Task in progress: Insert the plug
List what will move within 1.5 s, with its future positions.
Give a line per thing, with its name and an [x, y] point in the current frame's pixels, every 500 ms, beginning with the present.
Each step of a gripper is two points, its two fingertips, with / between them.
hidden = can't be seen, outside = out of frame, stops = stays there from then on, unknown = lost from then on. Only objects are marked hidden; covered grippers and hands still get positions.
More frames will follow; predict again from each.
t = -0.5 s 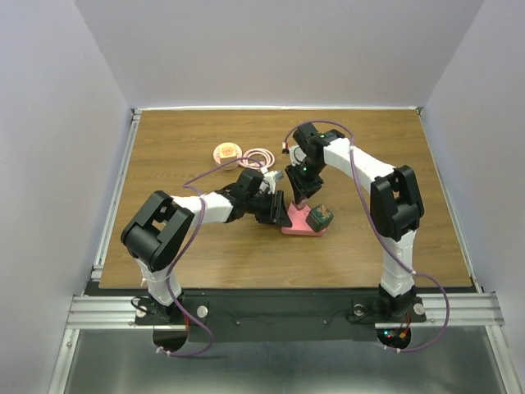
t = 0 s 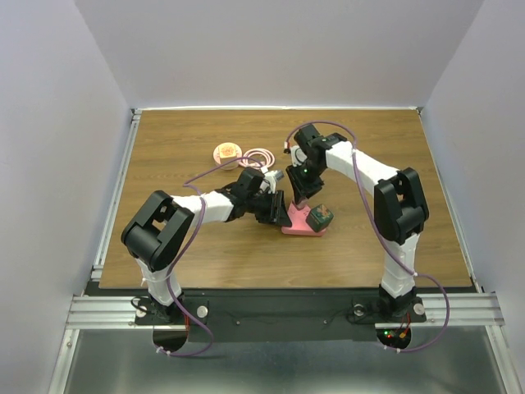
robot's left gripper: [282, 224]/[291, 224] [281, 216]/[289, 217] [262, 195]/[284, 197] [184, 139]/[211, 131]
robot's right gripper: [294, 202]/[301, 200] [283, 185]/[298, 180] [310, 165]/[334, 160] [342, 139]/[372, 140]

